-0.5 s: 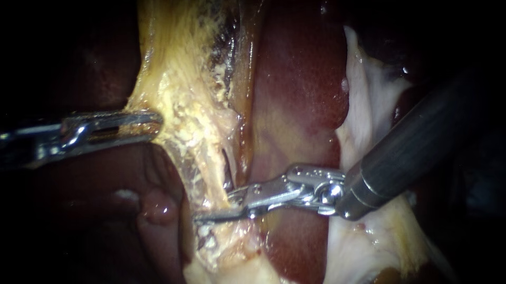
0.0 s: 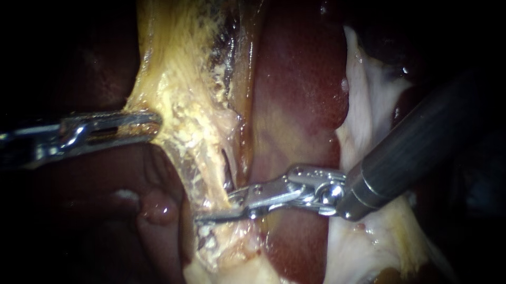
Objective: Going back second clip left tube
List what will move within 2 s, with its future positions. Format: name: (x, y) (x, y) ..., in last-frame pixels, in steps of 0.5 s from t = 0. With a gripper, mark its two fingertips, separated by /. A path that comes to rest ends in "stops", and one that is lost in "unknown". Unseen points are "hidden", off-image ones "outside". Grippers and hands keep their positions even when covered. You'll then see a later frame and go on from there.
yellow gallbladder with duct: (197, 93) (196, 93) (195, 93) (199, 95) (209, 95)
left gripper: (159, 118)/(157, 136) (158, 118)/(157, 136) (157, 119)/(156, 137) (165, 122)/(163, 139) (184, 124)/(182, 140)
right gripper: (198, 210)/(195, 219) (208, 182)/(211, 223) (253, 166)/(260, 215) (279, 142)/(286, 195) (289, 133)/(296, 186)

